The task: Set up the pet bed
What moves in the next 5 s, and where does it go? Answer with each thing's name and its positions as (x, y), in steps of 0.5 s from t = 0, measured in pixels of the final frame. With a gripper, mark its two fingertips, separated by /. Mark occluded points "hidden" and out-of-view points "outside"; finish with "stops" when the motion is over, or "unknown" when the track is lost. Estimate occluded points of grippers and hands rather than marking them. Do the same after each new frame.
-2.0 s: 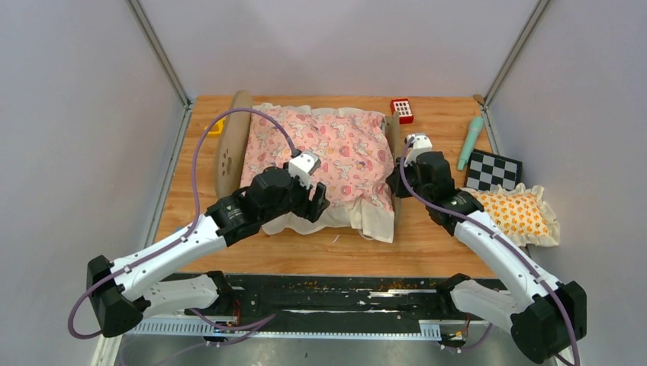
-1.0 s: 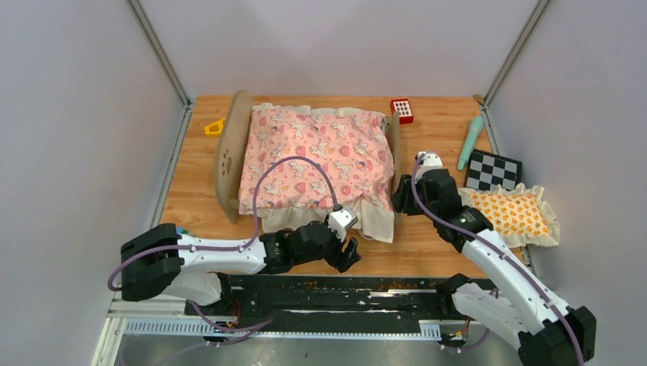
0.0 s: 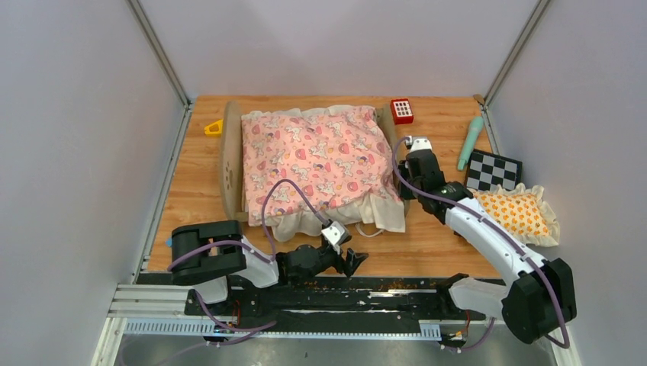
robot's left gripper: (353, 237)/(369, 254) (344, 230)/(360, 246) (323, 226)/(343, 243) (313, 227)/(333, 243) (312, 229)/(332, 244) (310, 228)/(330, 243) (309, 230)/(329, 245) (308, 231)/(328, 245) (308, 232)/(328, 247) (318, 222)/(339, 241) (362, 169)/(382, 187)
robot's right gripper: (399, 186)/(403, 186) (392, 160)/(400, 160) (406, 175)/(419, 178) (380, 217)/(393, 220) (374, 205)/(387, 208) (381, 203)/(387, 205) (385, 212)/(386, 212) (391, 226)/(392, 226) (399, 229)/(407, 232) (394, 217)/(401, 218) (402, 213)/(408, 215)

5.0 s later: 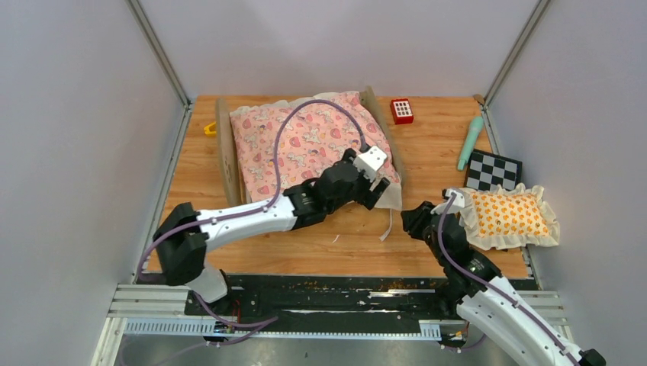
pink patterned cushion with cream ruffle: (311, 157) (311, 157) (311, 157) (310, 152) (308, 145) (306, 145) (306, 145) (305, 145) (303, 143) stops
wooden pet bed frame: (307, 157) (307, 157) (307, 157) (306, 153) (304, 146) (303, 146) (303, 146) (303, 146) (302, 144) stops
robot's left gripper: (361, 169)/(382, 187) (361, 155)/(380, 171) (354, 154)/(373, 168) (354, 137)/(376, 154) (338, 141)/(360, 159) (319, 151)/(342, 169) (315, 160)/(339, 177) (315, 161)/(338, 179) stops
robot's right gripper: (402, 213)/(408, 215) (398, 218)/(403, 219) (392, 211)/(397, 212) (395, 179)/(399, 179) (390, 163)/(399, 164) (389, 184)/(393, 186) (392, 184)/(396, 186) (384, 179)/(390, 182) (379, 179)/(385, 182) stops

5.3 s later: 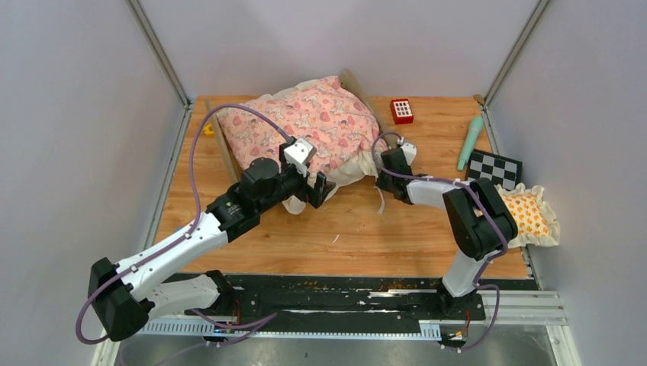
pink patterned cushion with cream ruffle: (300, 140) (301, 140) (301, 140) (302, 145) (303, 151) stops
wooden pet bed frame: (298, 143) (298, 143) (298, 143) (299, 148) (299, 153) stops
robot's left gripper: (311, 165)/(334, 183) (310, 167)/(333, 185) (307, 170)/(330, 188) (306, 172)/(329, 190) (301, 179)/(324, 197) (295, 183)/(318, 200) (289, 188)/(312, 204) (285, 190)/(309, 206) (283, 192)/(307, 207) stops
robot's right gripper: (381, 181)/(381, 182) (389, 194)/(390, 194) (388, 199)/(389, 199) (383, 205)/(383, 206) (380, 223)/(380, 223) (393, 229)/(398, 231) (390, 225)/(397, 227) (374, 216)/(381, 216) (366, 209)/(373, 210) (369, 211)/(373, 212) (373, 221)/(374, 221)

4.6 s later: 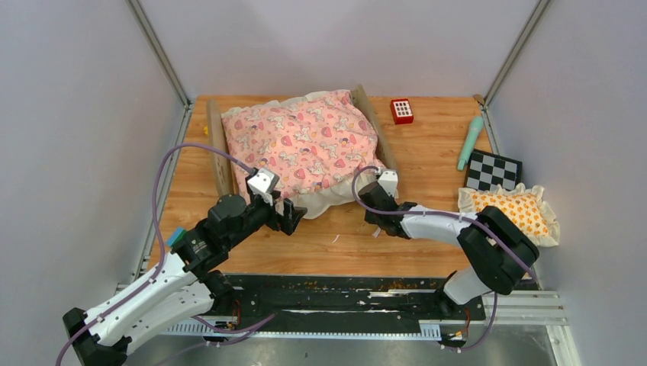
robot's left gripper: (281, 193)/(305, 208) (280, 194)/(304, 208) (280, 194)/(304, 209) (280, 194)/(303, 208) (280, 199)/(303, 213) (292, 207)/(313, 223) (316, 212)/(336, 230) (333, 204)/(352, 226) (322, 208)/(341, 229) (319, 210)/(339, 231) (311, 207)/(332, 227)
robot's right gripper: (370, 212)/(372, 212) (372, 222)/(374, 222) (375, 225)/(381, 225) (382, 211)/(392, 211) (380, 208)/(387, 208) (380, 206)/(382, 206) (385, 204)/(386, 204) (374, 201)/(375, 201) (378, 201)/(379, 201) (380, 201)/(380, 202) (367, 185)/(367, 185)

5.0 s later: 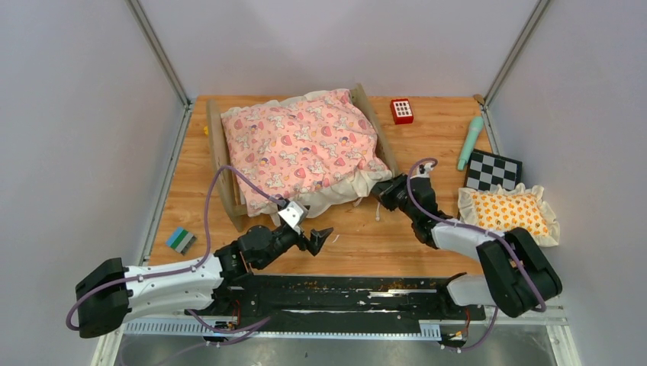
robot's left gripper: (311, 207)/(332, 227) (308, 209)/(329, 229) (308, 211)/(329, 231) (308, 211)/(329, 230) (308, 213)/(329, 232) (308, 212)/(329, 231) (307, 212)/(328, 232) (324, 210)/(336, 232) (353, 215)/(359, 236) (372, 209)/(377, 230) (374, 196)/(380, 214)
robot's right gripper: (368, 185)/(368, 185) (375, 194)/(375, 194) (385, 199)/(388, 202) (387, 199)/(396, 206) (374, 209)/(384, 211) (370, 214)/(379, 215) (375, 217)/(376, 217) (375, 217)/(376, 217) (378, 212)/(378, 212) stops

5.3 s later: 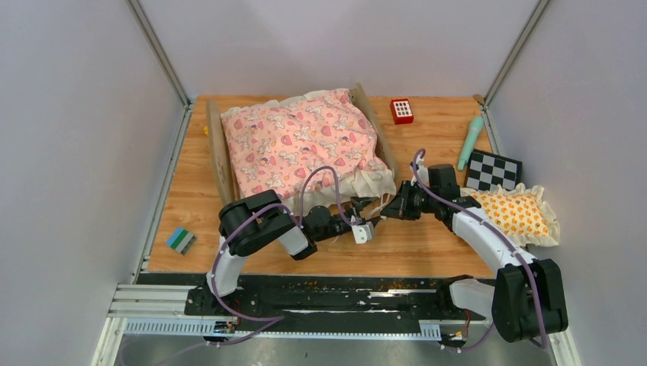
robot's left gripper: (380, 199)/(384, 216) (384, 206)/(386, 219) (386, 209)/(387, 218) (387, 211)/(387, 212) (387, 213)/(387, 213) (385, 211)/(385, 211) (384, 213)/(384, 213) (383, 214)/(383, 214) (388, 205)/(388, 205) (389, 202)/(389, 202) (394, 205)/(394, 205)
robot's right gripper: (381, 212)/(381, 212) (381, 212)/(381, 212) (381, 213)/(381, 213) (382, 212)/(382, 212) (383, 209)/(390, 211) (391, 207)/(398, 212) (386, 197)/(392, 203) (384, 202)/(385, 202) (390, 199)/(391, 199) stops

